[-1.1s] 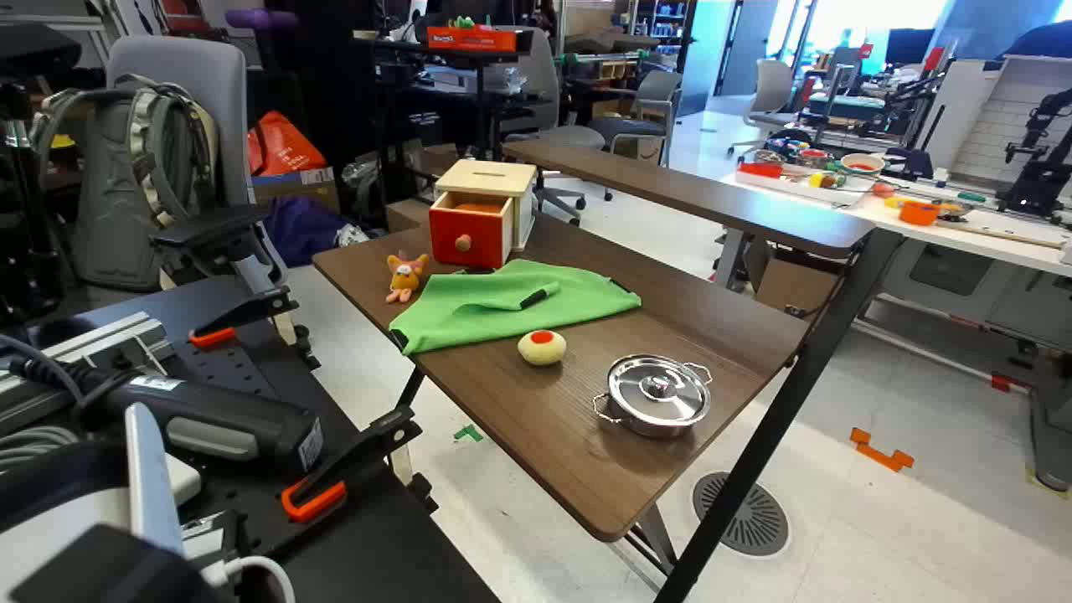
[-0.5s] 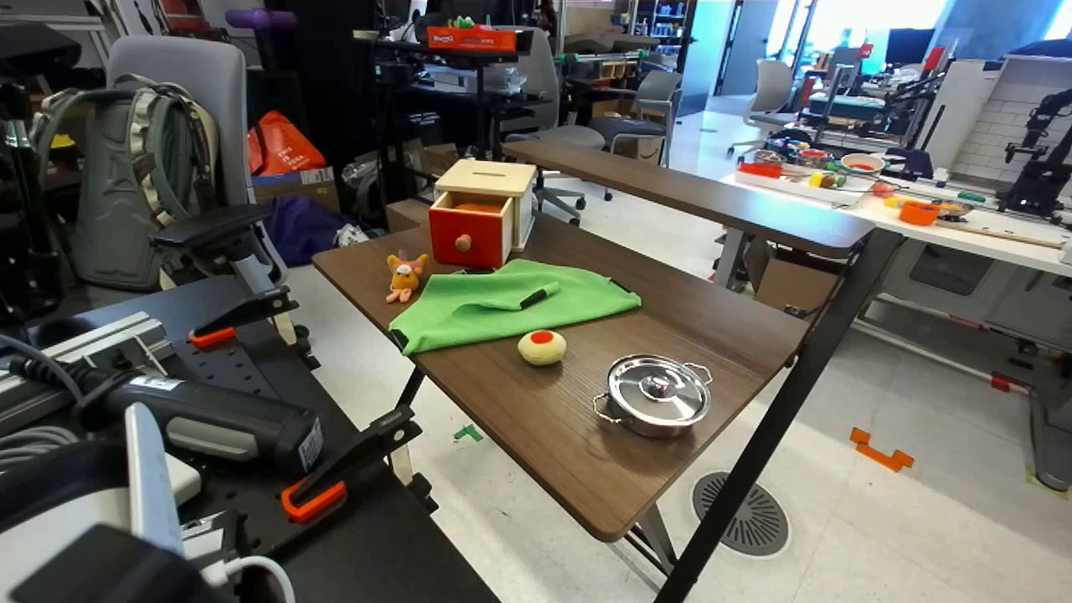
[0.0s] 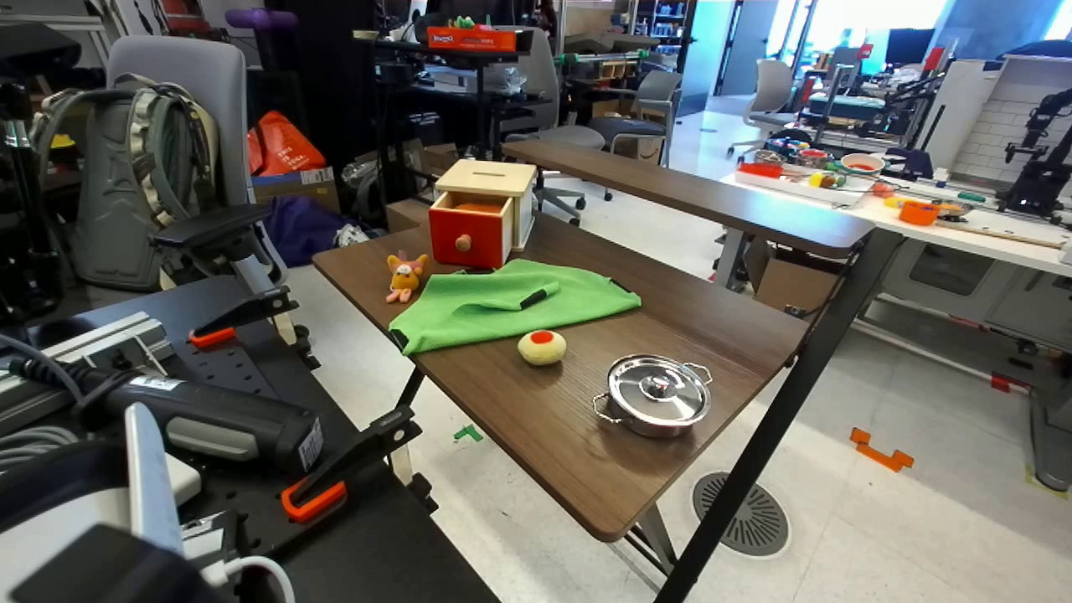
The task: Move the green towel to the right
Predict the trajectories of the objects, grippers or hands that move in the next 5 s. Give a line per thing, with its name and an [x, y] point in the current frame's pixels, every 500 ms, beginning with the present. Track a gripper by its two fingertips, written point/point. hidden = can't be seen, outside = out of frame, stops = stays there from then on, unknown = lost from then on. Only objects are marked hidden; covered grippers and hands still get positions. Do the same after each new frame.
green towel: [509, 305] [509, 305] [509, 305] [509, 305] [509, 305] [511, 304] [522, 301] [540, 299] [553, 298] [561, 296] [570, 296]
gripper: outside [479, 95]/[416, 100] [494, 206]/[432, 196] [503, 274]/[445, 258] [508, 298]/[453, 282] [511, 307]/[459, 294] [528, 299]/[475, 287] [553, 299]/[501, 288] [586, 303]/[534, 288] [612, 307]/[560, 286] [617, 307]/[566, 286]

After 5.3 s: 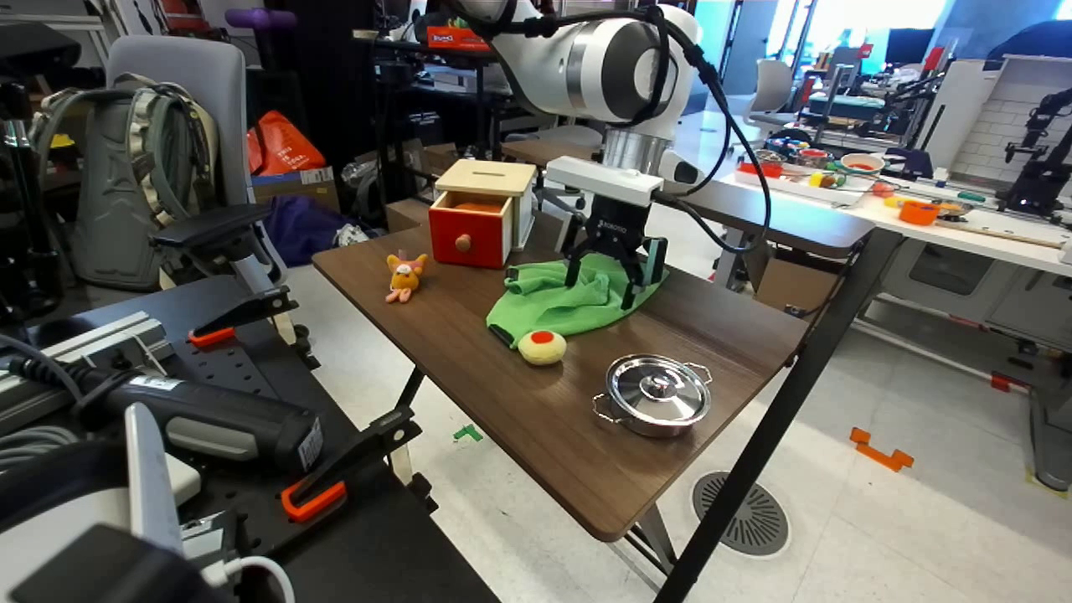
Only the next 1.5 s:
green towel: [574, 296] [593, 305] [615, 311] [626, 313]
gripper: [625, 309]/[573, 288] [644, 323]/[592, 301] [666, 334]/[612, 310] [679, 335]/[623, 310]

